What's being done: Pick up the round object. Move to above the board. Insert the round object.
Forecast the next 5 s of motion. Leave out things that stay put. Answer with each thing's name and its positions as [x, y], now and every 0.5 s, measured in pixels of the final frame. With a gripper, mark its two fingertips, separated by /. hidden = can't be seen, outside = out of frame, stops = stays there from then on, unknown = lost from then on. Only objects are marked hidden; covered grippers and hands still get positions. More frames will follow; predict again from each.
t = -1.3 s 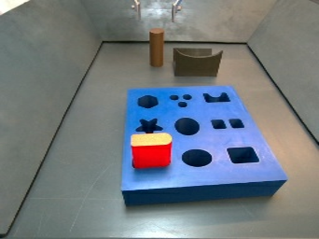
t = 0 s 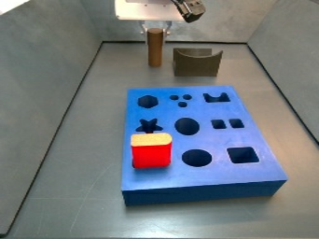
brown cylinder: [155, 47] [149, 44] [143, 41] [135, 35] [113, 17] [96, 4] hidden hidden hidden hidden [165, 7]
gripper: [163, 45]/[150, 45] [162, 44]/[150, 44] [160, 42]/[148, 42] [142, 32]/[128, 31] [122, 14]/[107, 13] outside outside outside outside outside outside

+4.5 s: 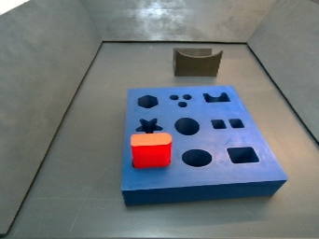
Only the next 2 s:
brown cylinder: hidden [165, 7] [187, 46] [189, 70] [190, 93]
gripper: outside outside [204, 43]/[176, 43] [215, 81]/[189, 80] [206, 94]/[183, 93]

